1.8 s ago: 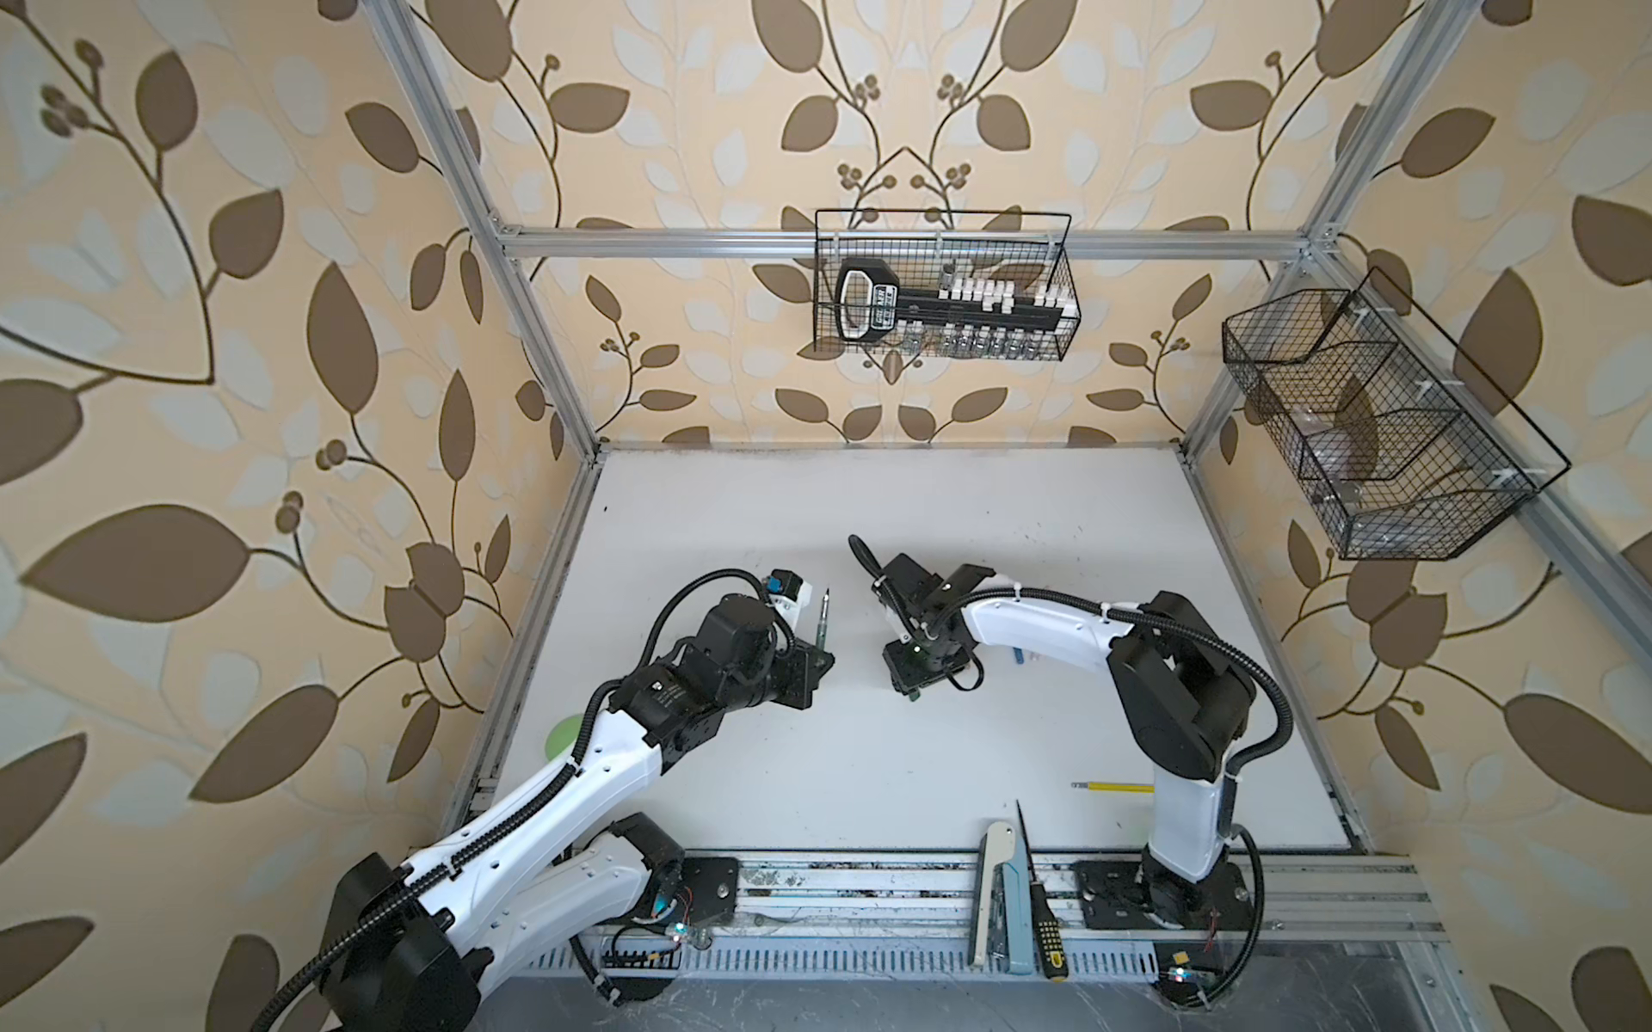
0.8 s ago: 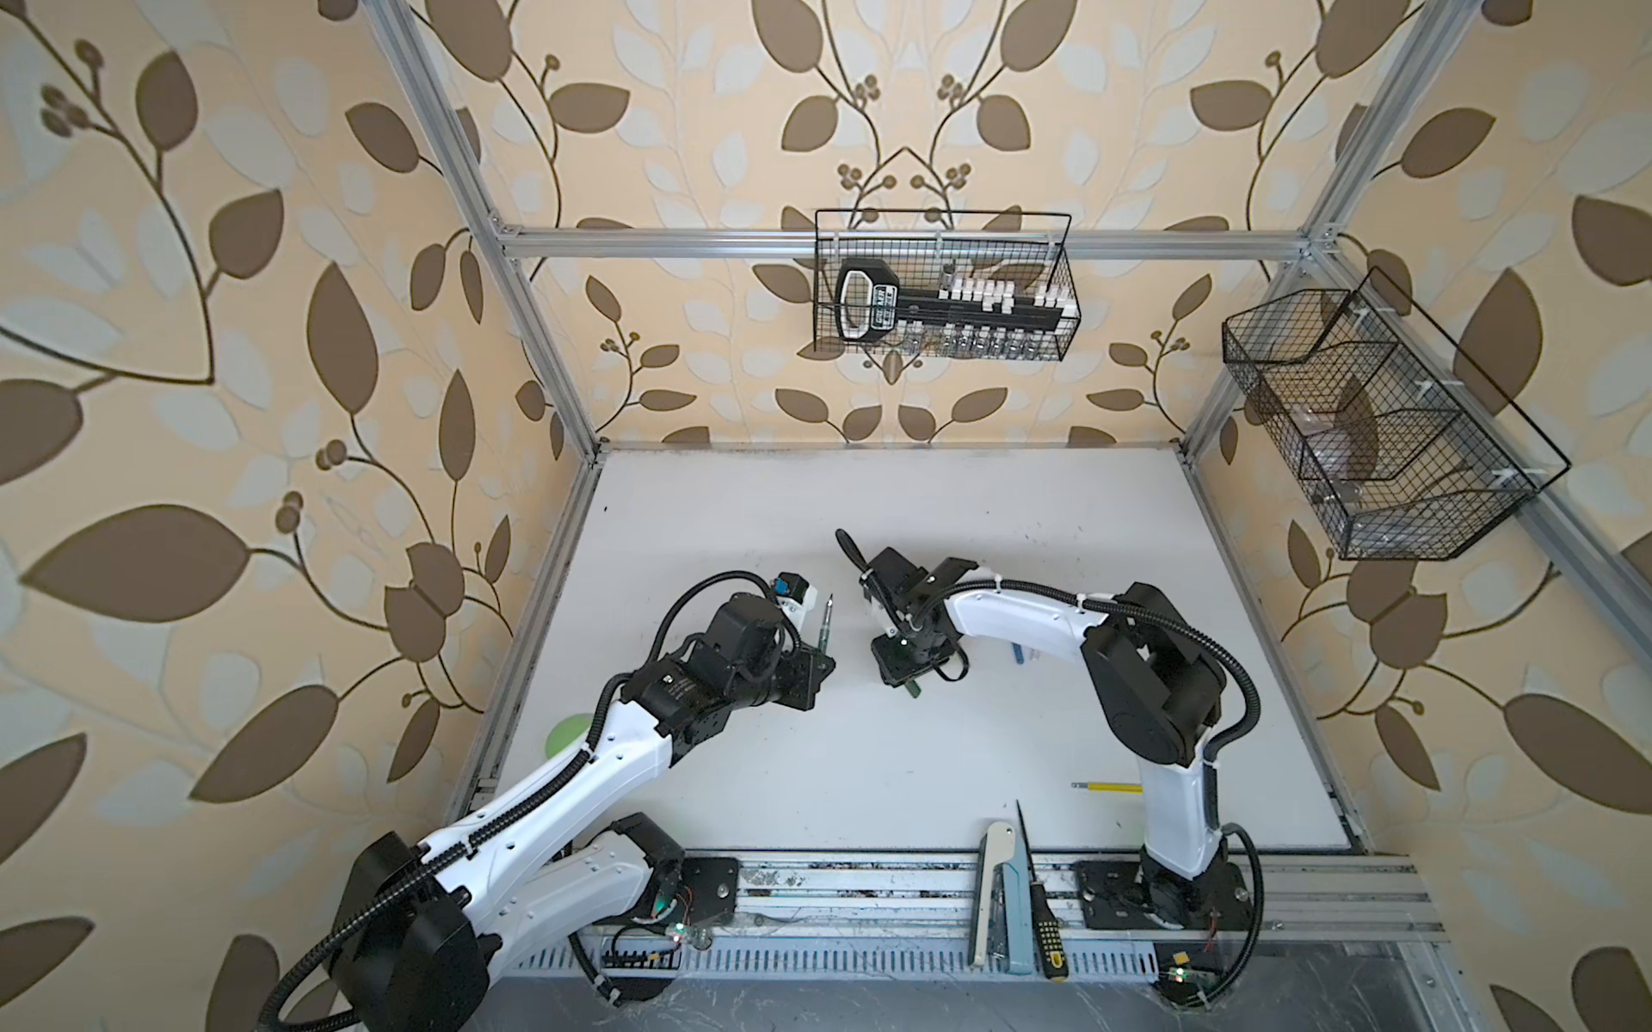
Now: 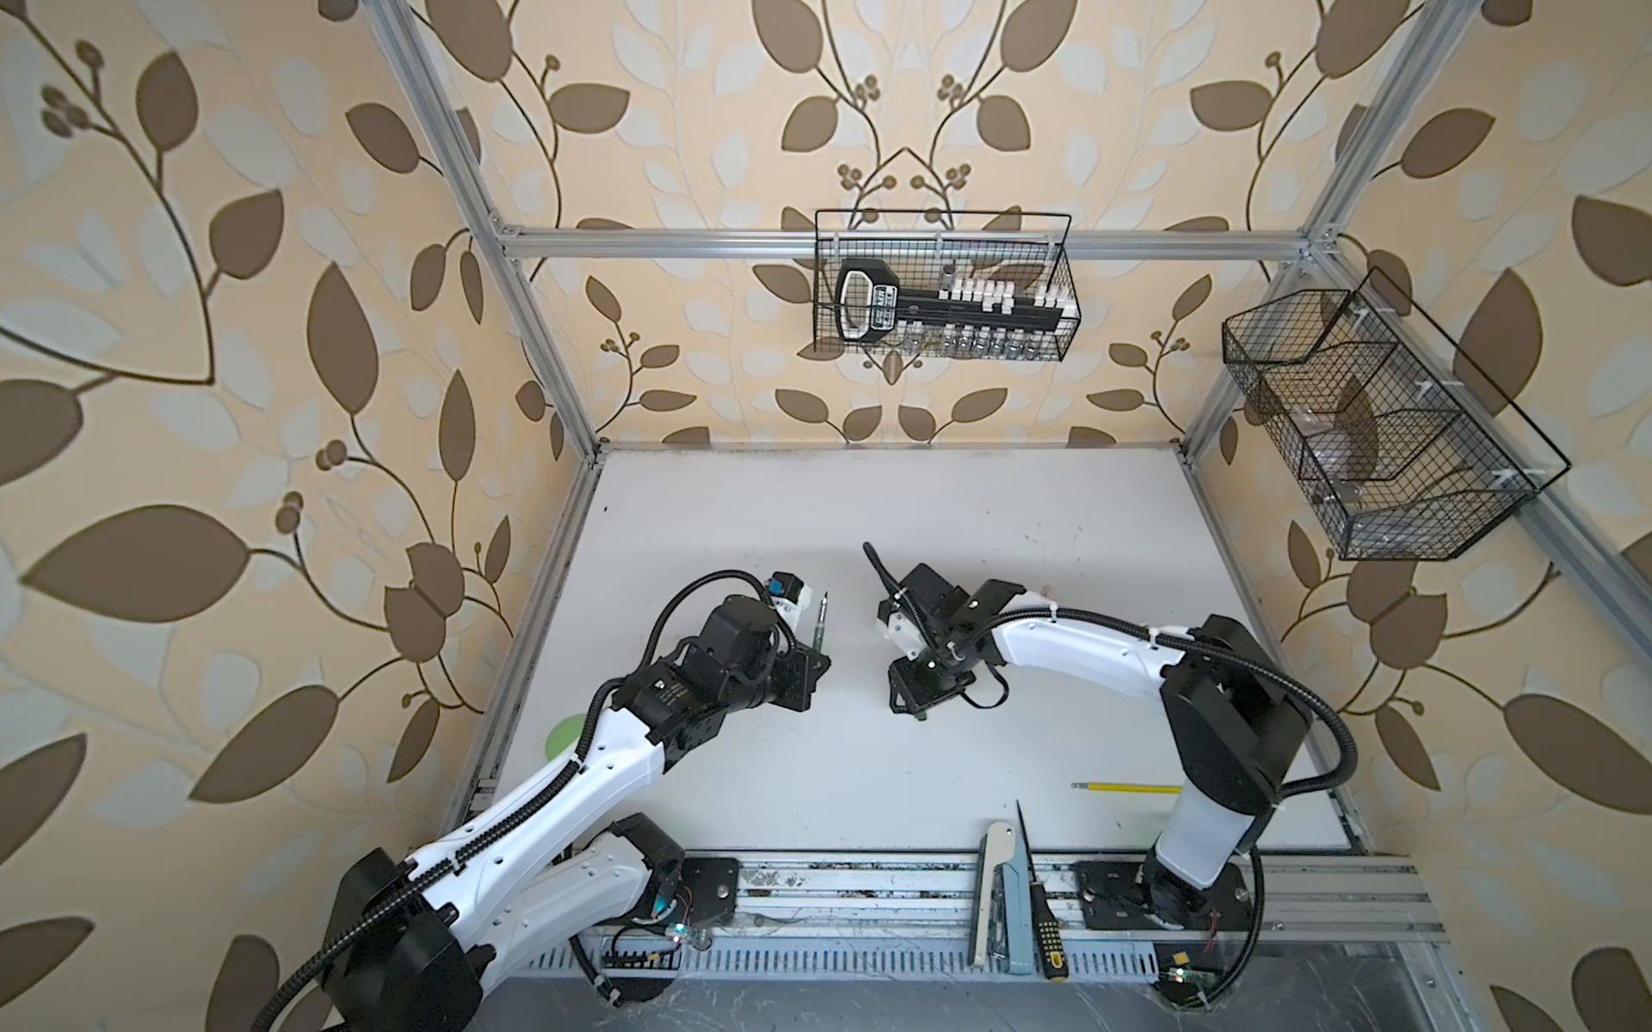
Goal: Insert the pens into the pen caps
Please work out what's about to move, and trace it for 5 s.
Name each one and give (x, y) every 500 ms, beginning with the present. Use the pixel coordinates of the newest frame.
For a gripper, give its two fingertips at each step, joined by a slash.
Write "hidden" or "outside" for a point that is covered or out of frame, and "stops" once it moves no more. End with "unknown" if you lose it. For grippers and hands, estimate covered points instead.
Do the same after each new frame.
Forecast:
green pen: (818, 635) (826, 645) (826, 642) (836, 652) (866, 664) (896, 667) (905, 657) (908, 651) stops
green pen cap: (916, 702) hidden hidden hidden hidden (936, 600) (927, 585) stops
left gripper: (829, 663)/(816, 658) (834, 673)/(821, 668) (836, 671)/(823, 666) (846, 680)/(833, 675) (875, 691)/(861, 686) (906, 694)/(892, 688) (914, 687)/(901, 680) stops
right gripper: (901, 712)/(921, 712) (911, 717)/(927, 715) (906, 717)/(921, 715) (912, 712)/(927, 709) (928, 671)/(939, 673) (933, 602)/(936, 611) (929, 585)/(927, 593) stops

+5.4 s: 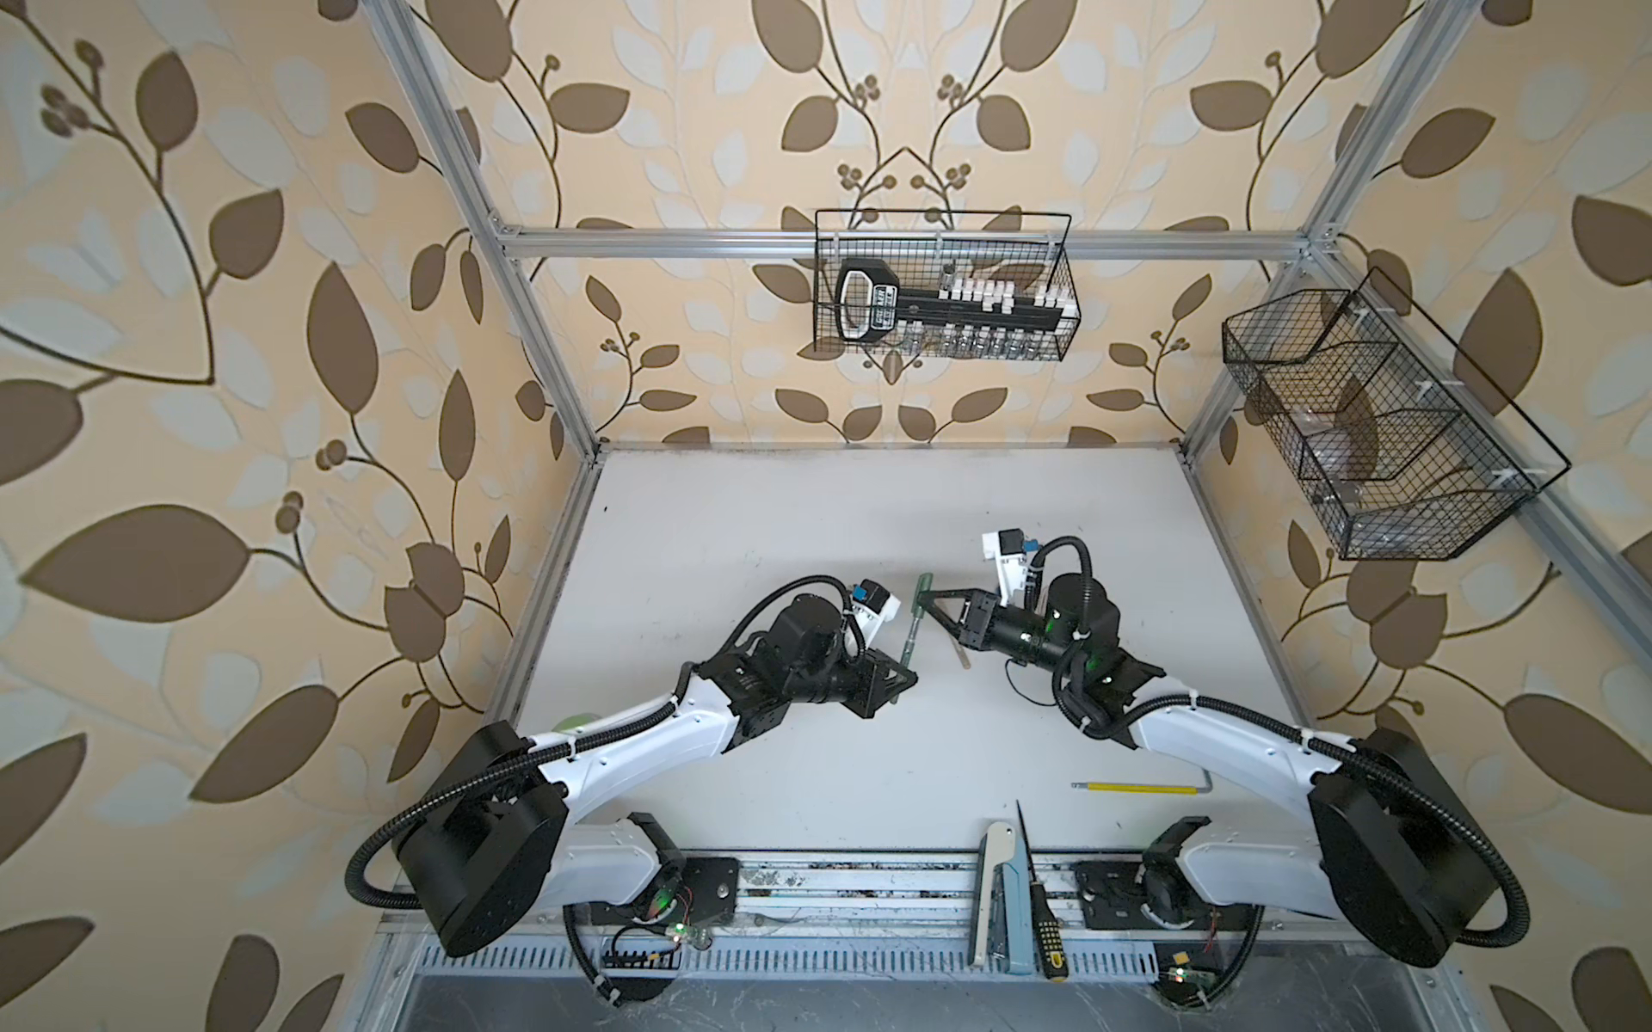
green pen: (909, 642) (910, 634) (911, 625) (912, 623) (914, 620) (915, 598) (918, 571) (917, 554) (917, 553) (907, 558) (903, 562)
green pen cap: (921, 593) (923, 590) (924, 587) (924, 588) (925, 588) (928, 570) (932, 547) (932, 536) (932, 531) (919, 528) (914, 530)
left gripper: (916, 676)/(903, 668) (918, 664)/(906, 656) (921, 652)/(908, 645) (923, 649)/(910, 641) (924, 646)/(911, 638) (922, 621)/(909, 613) (923, 593)/(910, 583) (917, 572)/(907, 561) (920, 570)/(910, 560) (914, 579)/(901, 573) (911, 585)/(898, 578)
right gripper: (924, 593)/(921, 601) (931, 583)/(926, 593) (937, 572)/(930, 584) (930, 566)/(924, 579) (918, 561)/(915, 573) (926, 540)/(923, 550) (935, 519)/(930, 527) (939, 507)/(934, 517) (937, 508)/(931, 516) (922, 534)/(917, 542) (914, 537)/(909, 546)

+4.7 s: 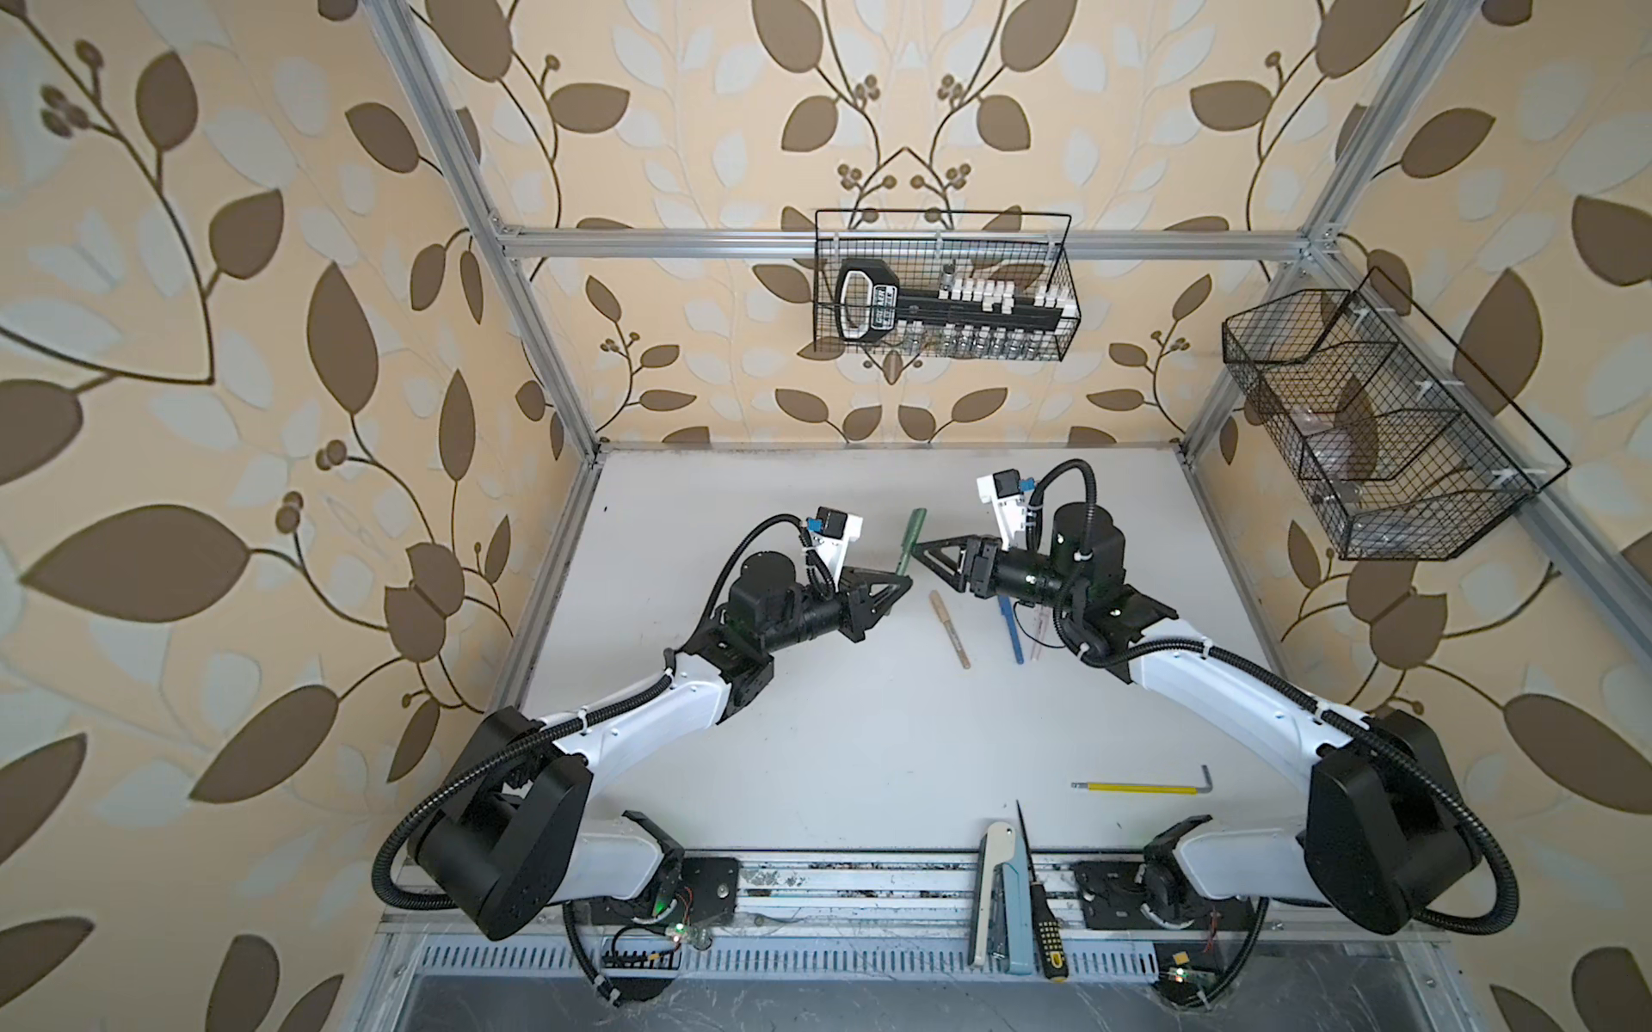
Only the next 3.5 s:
green pen: (903, 560) (903, 565) (903, 578) (902, 606) (893, 645) (909, 660) (893, 666) (893, 666)
green pen cap: (914, 526) (913, 534) (912, 544) (909, 565) (888, 617) (893, 627) (875, 635) (875, 635)
left gripper: (911, 583)/(898, 578) (911, 587)/(898, 579) (913, 590)/(900, 583) (894, 577)/(880, 571) (769, 570)/(749, 573) (723, 583)/(640, 588) (699, 583)/(612, 604) (697, 601)/(617, 619)
right gripper: (916, 544)/(911, 552) (912, 533)/(908, 543) (906, 531)/(904, 540) (903, 551)/(902, 561) (878, 596)/(883, 606) (891, 611)/(898, 622) (916, 583)/(932, 604) (1097, 609)/(1159, 599)

